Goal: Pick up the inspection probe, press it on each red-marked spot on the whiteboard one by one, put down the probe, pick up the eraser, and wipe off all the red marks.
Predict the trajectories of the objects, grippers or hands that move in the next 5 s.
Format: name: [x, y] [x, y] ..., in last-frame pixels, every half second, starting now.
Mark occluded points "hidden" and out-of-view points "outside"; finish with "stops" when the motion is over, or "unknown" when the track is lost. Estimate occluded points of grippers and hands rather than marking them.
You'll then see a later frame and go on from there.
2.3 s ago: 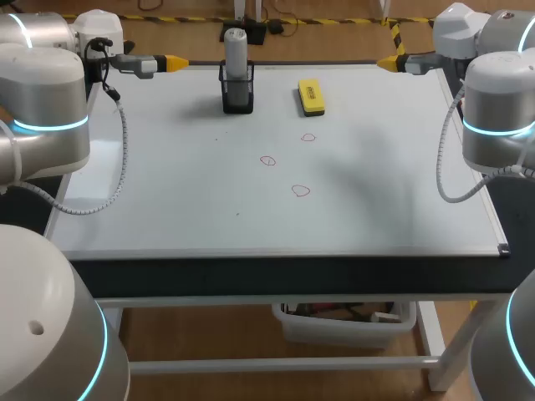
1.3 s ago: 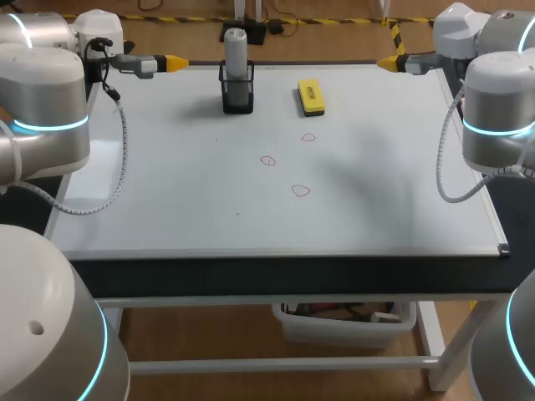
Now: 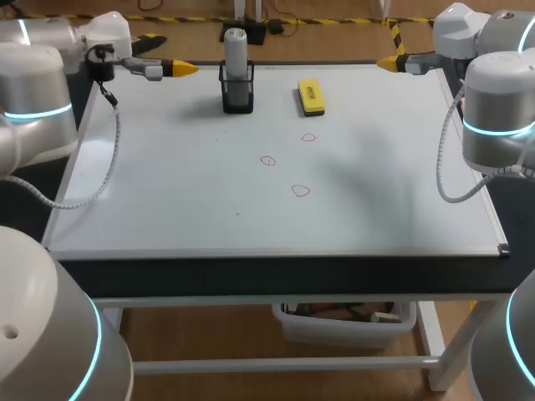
grey cylindrical inspection probe: [237, 68] [237, 68] [237, 68] [237, 68] [237, 68] [236, 66] [235, 59] [233, 52] [221, 35] [203, 24] [166, 44]
robot's left gripper: [180, 51] [200, 47] [222, 49] [237, 51] [247, 50] [250, 51] [248, 51] [243, 33] [238, 6] outside [171, 20]

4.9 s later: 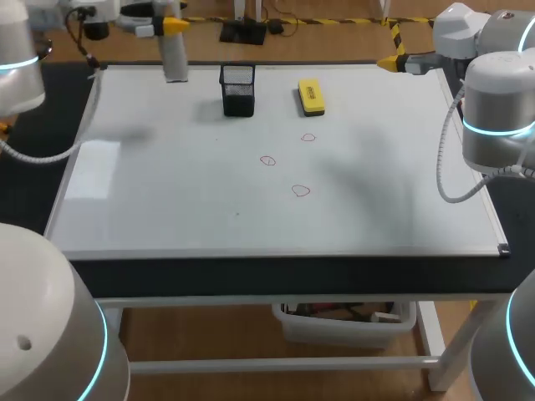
grey cylindrical inspection probe: [171, 38] [142, 64] [138, 70] stops
robot's left gripper: [179, 14] [149, 42] [145, 47] stops
robot's right gripper: [405, 44] [405, 44] [405, 46] [380, 59] [352, 57] [342, 64] [335, 64] [325, 82] [319, 88] [311, 96] [309, 99]

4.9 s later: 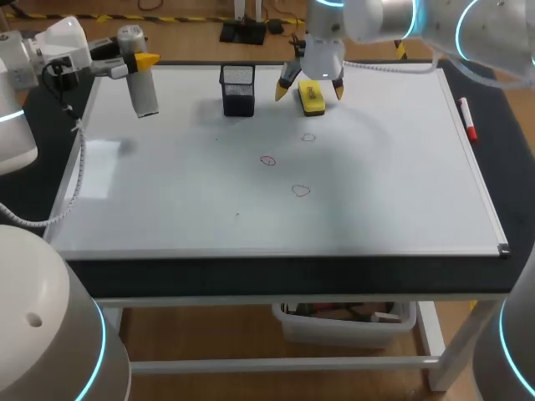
grey cylindrical inspection probe: [138, 71] [138, 71] [138, 71] [138, 71] [138, 71] [138, 71] [142, 72] [169, 75] [220, 82] [257, 84] [275, 89]
yellow whiteboard eraser: [311, 98] [311, 98] [326, 94] [349, 90] [385, 88] [409, 91] [413, 93] stops
robot's left gripper: [145, 47] [145, 47] [145, 47] [145, 47] [145, 47] [145, 47] [145, 47] [181, 53] [231, 60] [268, 63] [291, 64]
robot's right gripper: [309, 99] [312, 100] [316, 97] [354, 87] [388, 86] [411, 94] stops

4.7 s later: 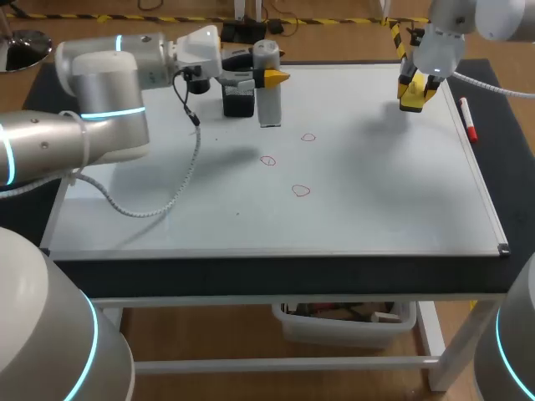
grey cylindrical inspection probe: [267, 84] [280, 93] [273, 107] [270, 115] [267, 123] [258, 116] [249, 109] [235, 104] [199, 103] [164, 103] [143, 103]
yellow whiteboard eraser: [413, 93] [413, 93] [413, 93] [413, 93] [413, 93] [413, 93] [413, 93] [413, 93] [413, 93] [412, 93] [394, 101]
robot's left gripper: [280, 62] [291, 72] [286, 87] [282, 99] [279, 103] [278, 104] [275, 93] [242, 80] [188, 74] [153, 78] [150, 78]
robot's right gripper: [413, 96] [413, 96] [413, 96] [413, 96] [413, 96] [413, 96] [413, 96] [413, 96] [413, 96] [413, 96] [397, 103]

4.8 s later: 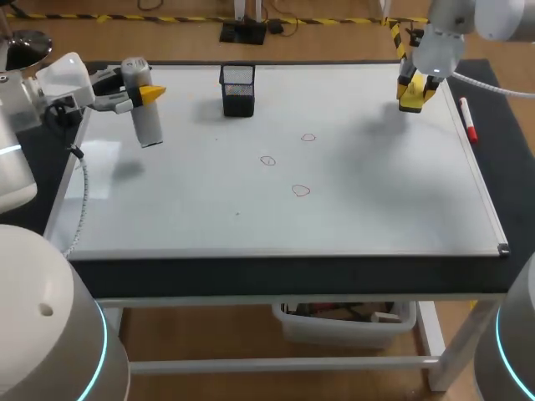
yellow whiteboard eraser: [412, 94] [367, 111] [325, 129] [289, 148] [259, 162] [259, 160] [268, 159] [277, 159] [282, 157] [269, 152] [269, 150]
robot's right gripper: [412, 97] [370, 108] [323, 134] [281, 155] [261, 162] [260, 162] [267, 163] [279, 162] [288, 159] [272, 151] [259, 154]

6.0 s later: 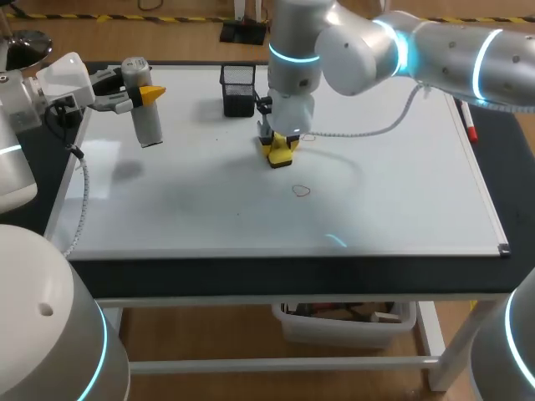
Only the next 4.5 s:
grey cylindrical inspection probe: [143, 103] [143, 103] [143, 103] [143, 103] [143, 103] [143, 103] [170, 100] [222, 98] [265, 93] [290, 92]
yellow whiteboard eraser: [277, 149] [290, 133] [333, 114] [376, 109] [418, 107] [428, 106] stops
robot's left gripper: [150, 78] [150, 78] [150, 78] [150, 78] [150, 78] [150, 78] [177, 76] [232, 74] [278, 71] [308, 71]
robot's right gripper: [279, 151] [289, 140] [332, 116] [389, 110] [424, 111] stops

